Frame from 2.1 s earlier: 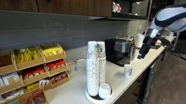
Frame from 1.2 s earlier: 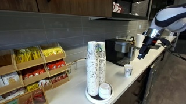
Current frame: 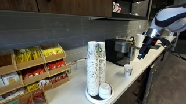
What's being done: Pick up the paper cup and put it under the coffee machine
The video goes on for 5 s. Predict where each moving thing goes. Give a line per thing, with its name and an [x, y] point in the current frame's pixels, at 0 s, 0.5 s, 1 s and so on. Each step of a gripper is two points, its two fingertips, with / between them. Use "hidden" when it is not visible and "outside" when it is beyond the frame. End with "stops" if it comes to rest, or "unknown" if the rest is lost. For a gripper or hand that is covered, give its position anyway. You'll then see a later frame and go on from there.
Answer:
gripper: [142, 58]/[139, 59] [142, 58]/[139, 59] [144, 61]/[140, 62] [141, 69]/[138, 71] [138, 71]/[136, 74] [138, 72]/[135, 75] [134, 71]/[132, 75] [131, 70]/[129, 73] [130, 69]/[127, 72] [128, 69]/[126, 72] [127, 68]/[125, 71]

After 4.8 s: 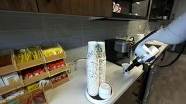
white patterned paper cup: [126, 69] [126, 69] [126, 67] [127, 63] [127, 62] [127, 62] [126, 61] [126, 59] [126, 59] [124, 58] [124, 58]
gripper: [128, 69]/[126, 72] [127, 68]/[125, 71] [128, 67]/[125, 69] [129, 62]/[126, 65] [129, 61]/[126, 64] [129, 61]/[126, 64] [127, 61]/[126, 63] [127, 59]/[125, 61] [127, 58]/[125, 60] [125, 58]/[123, 59] [126, 57]/[122, 59]

